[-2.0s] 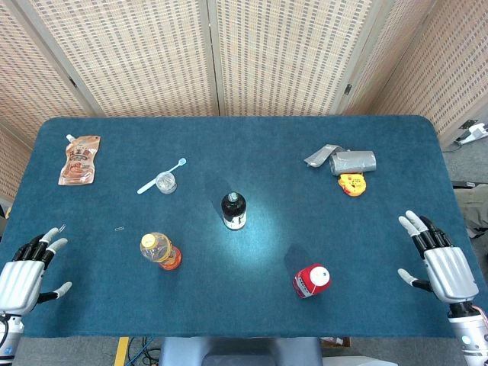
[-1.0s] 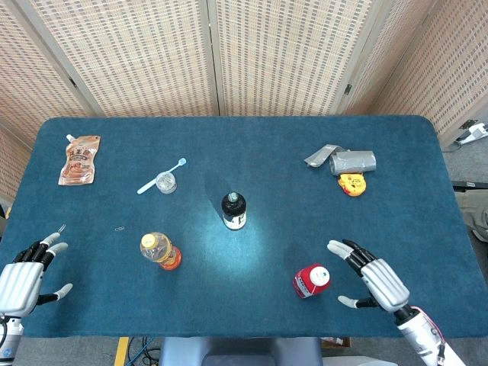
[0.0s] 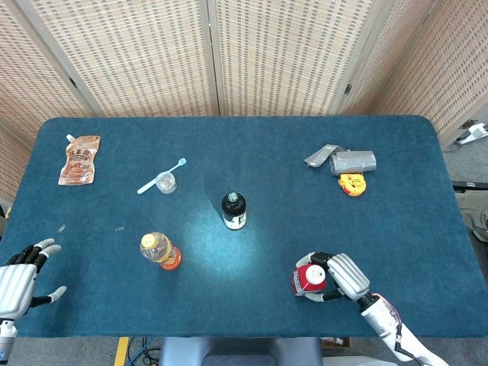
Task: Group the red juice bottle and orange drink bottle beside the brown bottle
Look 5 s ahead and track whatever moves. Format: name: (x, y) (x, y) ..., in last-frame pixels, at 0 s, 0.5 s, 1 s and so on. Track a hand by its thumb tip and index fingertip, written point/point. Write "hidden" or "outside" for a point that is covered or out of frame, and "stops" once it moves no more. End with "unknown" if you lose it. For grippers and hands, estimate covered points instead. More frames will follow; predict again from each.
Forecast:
red juice bottle: (308, 279) (311, 259) (316, 219) (306, 205) (294, 200) (287, 198) (287, 197) (287, 197) (285, 194) stops
left hand: (65, 288)/(60, 247) (65, 287)/(60, 247) (63, 286)/(58, 246) (57, 285)/(51, 244) (49, 284)/(42, 244) (46, 285)/(38, 245) (47, 286)/(39, 246) (47, 287)/(39, 248) (49, 289)/(42, 249) (56, 290)/(51, 250) (69, 291)/(65, 252)
right hand: (306, 294)/(297, 265) (307, 273)/(300, 243) (309, 233)/(308, 204) (299, 219)/(299, 190) (287, 213)/(287, 185) (281, 211)/(280, 183) (281, 210)/(279, 182) (281, 210)/(279, 183) (285, 207)/(287, 159) (302, 212)/(297, 165) (359, 243)/(352, 206)

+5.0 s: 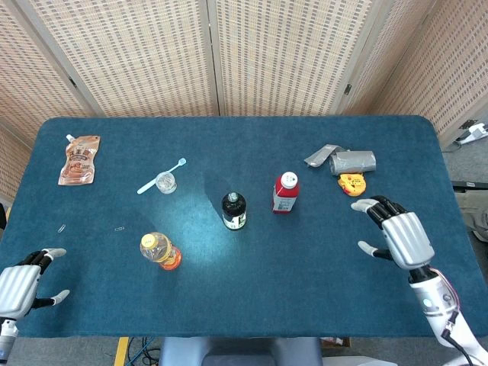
orange drink bottle: (161, 251) (161, 251) (161, 251) (161, 251) (165, 249) (161, 252) (173, 239) (180, 231) (182, 229) (179, 227) (178, 226)
left hand: (69, 291)/(65, 252) (100, 285)/(95, 239) (133, 274)/(125, 221) (156, 274)/(151, 220) (172, 270)/(169, 218) (175, 262)/(169, 237) (187, 252)/(183, 226) (194, 243)/(190, 217) (195, 241)/(191, 208) (190, 239)/(181, 189) (178, 242)/(169, 191)
right hand: (359, 243)/(352, 206) (388, 271)/(385, 234) (398, 284)/(397, 247) stops

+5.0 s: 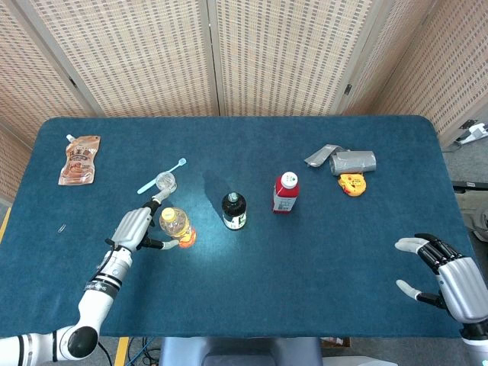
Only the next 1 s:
left hand: (178, 242)/(169, 191) (148, 260)/(145, 207) (99, 284)/(98, 235)
right hand: (397, 281)/(396, 245) (403, 276)/(403, 239) (414, 268)/(414, 232)

